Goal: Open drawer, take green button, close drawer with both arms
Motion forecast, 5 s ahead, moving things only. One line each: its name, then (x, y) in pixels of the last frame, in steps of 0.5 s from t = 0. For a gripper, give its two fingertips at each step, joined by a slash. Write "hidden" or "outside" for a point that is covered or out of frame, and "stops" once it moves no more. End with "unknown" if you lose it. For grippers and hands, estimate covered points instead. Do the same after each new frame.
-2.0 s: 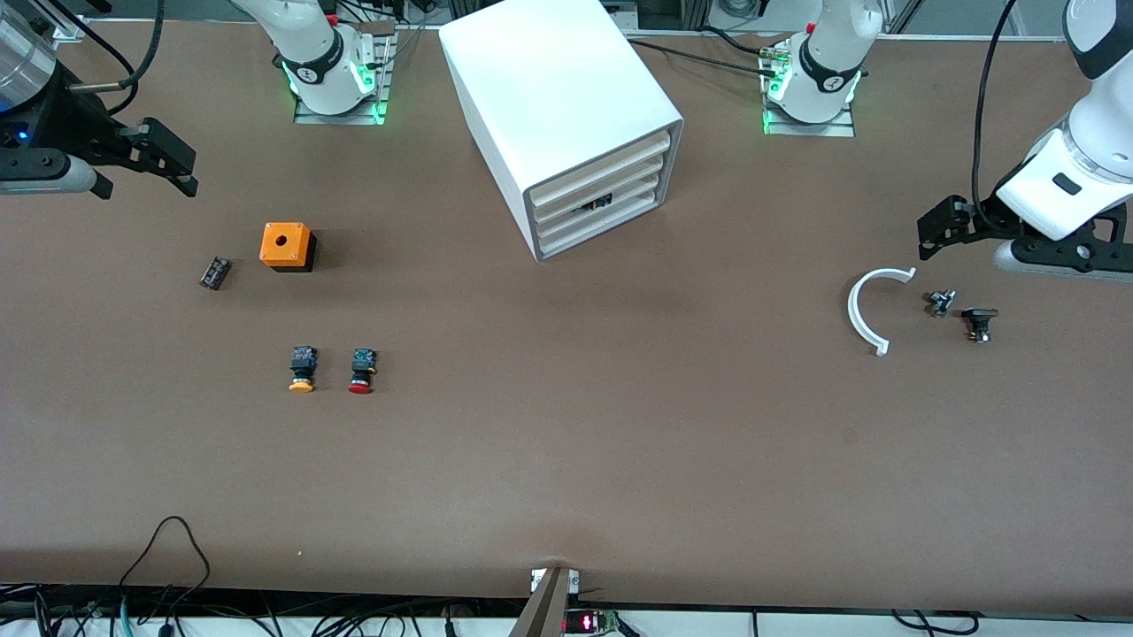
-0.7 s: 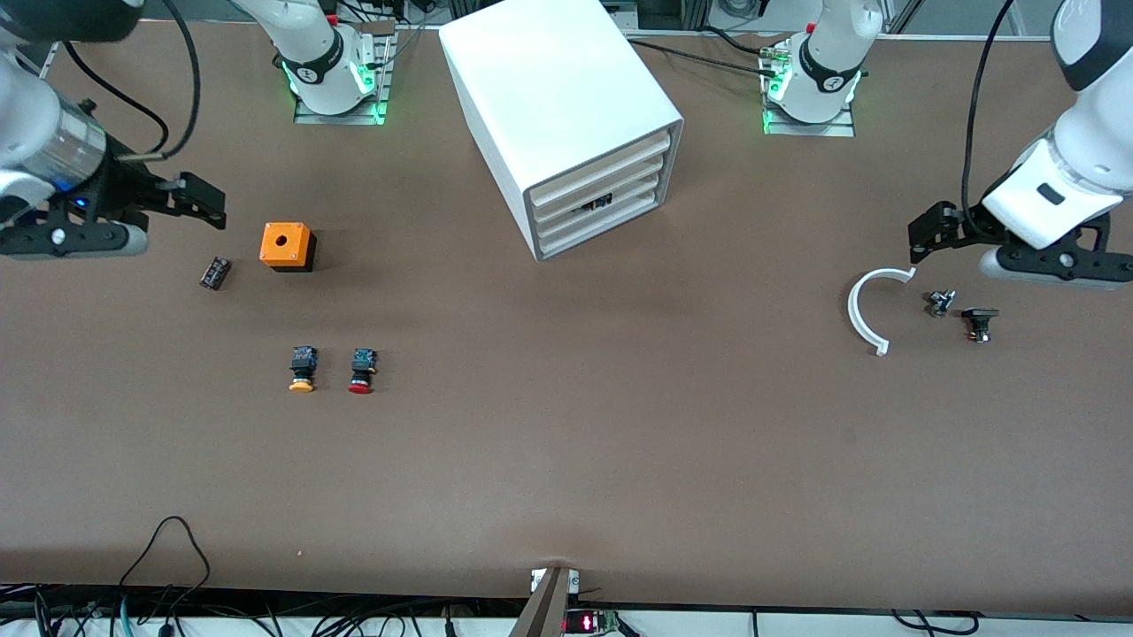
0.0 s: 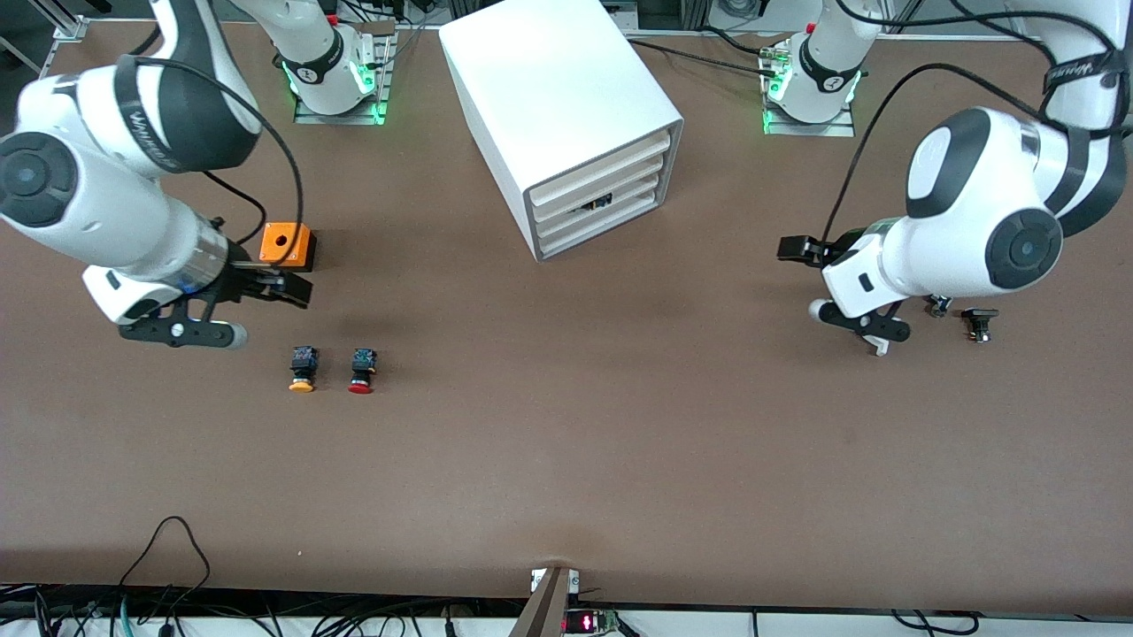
white drawer: (579, 184) (579, 184) (579, 184) (579, 184) (579, 184) (579, 184) (587, 195) (609, 225) (618, 239) stops
green button: (597, 203) (597, 203) (597, 203) (597, 203) (597, 203) (597, 203) (604, 217) (623, 250) (632, 266) stops
robot's left gripper: (781, 253)/(833, 268) (726, 259)/(745, 279) (669, 231)/(676, 254) (638, 199)/(644, 223) (627, 194)/(631, 217) (614, 189)/(616, 198) (621, 204)/(622, 209) (650, 246)/(651, 250) (661, 265)/(663, 273) (697, 267)/(706, 293) (739, 271)/(762, 295)
robot's right gripper: (243, 298)/(304, 303) (302, 305)/(357, 321) (362, 306)/(413, 328) (396, 313)/(443, 340) (421, 317)/(463, 350) (460, 323)/(497, 360) (491, 317)/(524, 360) (539, 290)/(569, 334) (599, 257)/(627, 300) (620, 239)/(648, 279) (625, 248)/(649, 286)

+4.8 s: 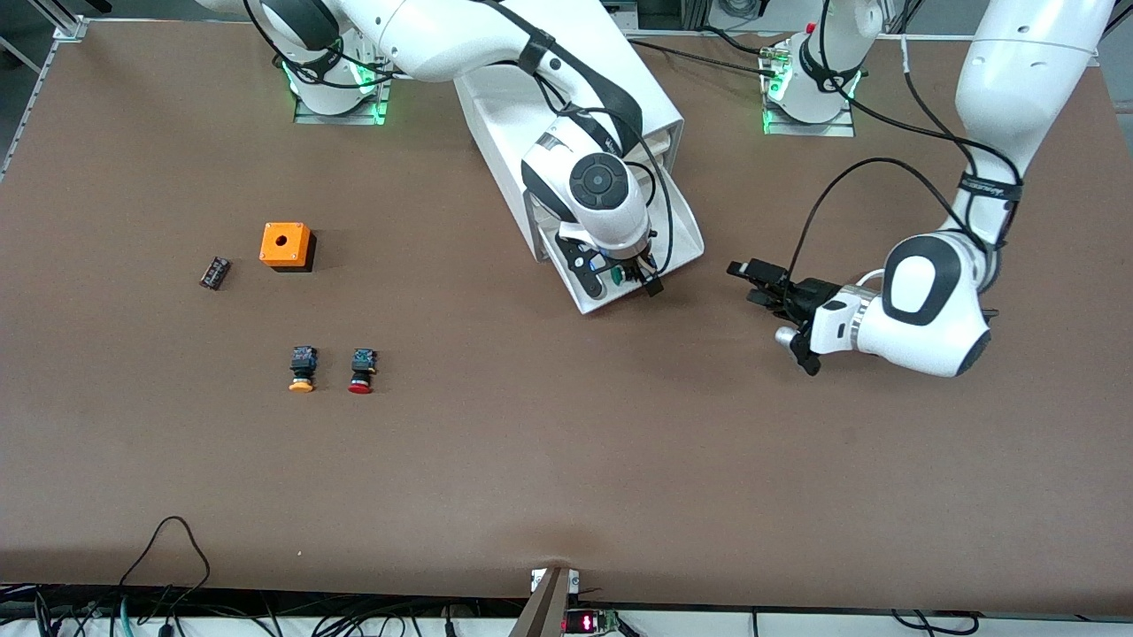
white drawer: (620, 241) (620, 241) (620, 241) (620, 241) (619, 240) (616, 238) (610, 229) (590, 198) (579, 184) stops
green button: (630, 269) (630, 269) (630, 269) (586, 291) (536, 315) (471, 343) (418, 368) stops
robot's left gripper: (727, 268)/(745, 293) (759, 276)/(791, 296) (789, 284)/(838, 296) (761, 296)/(815, 299) (683, 323)/(730, 313) (640, 323)/(682, 307) (608, 293)/(649, 275) (588, 258)/(630, 240) (574, 232)/(616, 215) (576, 228)/(618, 211) (631, 269)/(682, 255)
robot's right gripper: (626, 245)/(651, 284) (631, 256)/(645, 279) (638, 261)/(648, 278) (610, 278)/(624, 294) (530, 298)/(551, 307) (443, 339)/(465, 340) (408, 355)/(430, 353) (401, 366)/(421, 363) (396, 367)/(418, 364) (373, 373)/(421, 371) (349, 376)/(402, 375)

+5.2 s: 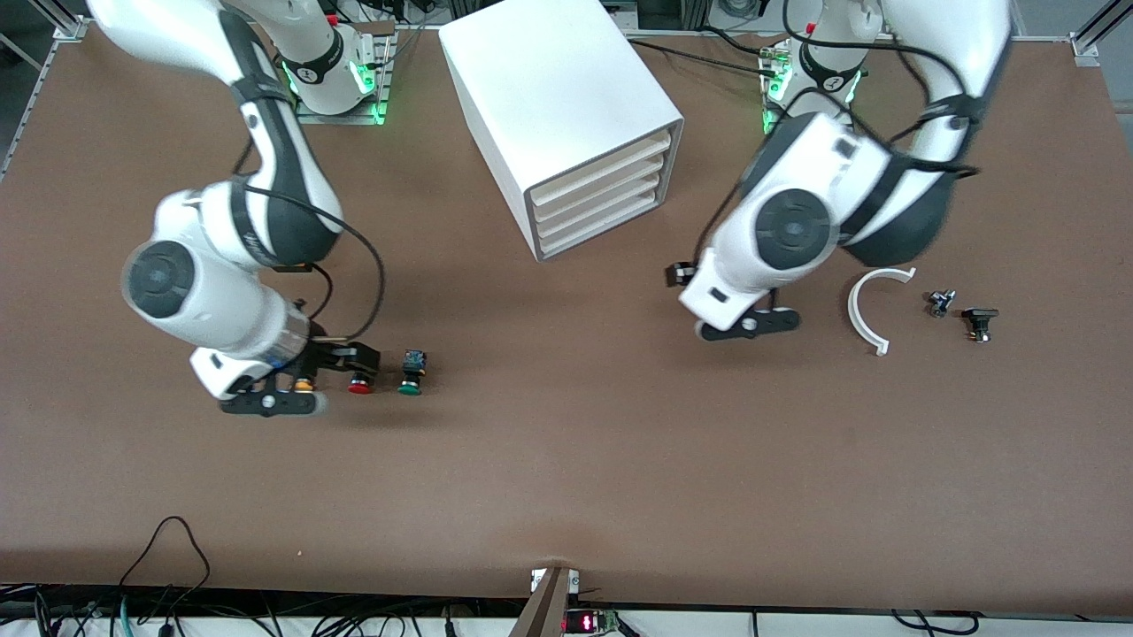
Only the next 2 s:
robot's left gripper: (685, 278)/(743, 270) (849, 297)/(916, 301) (937, 236)/(1012, 247) (923, 236)/(994, 243) (923, 240)/(995, 247)
robot's right gripper: (314, 371)/(369, 371) (214, 318)/(276, 320) (164, 252)/(233, 254) (139, 219)/(211, 221) (134, 217)/(208, 216)

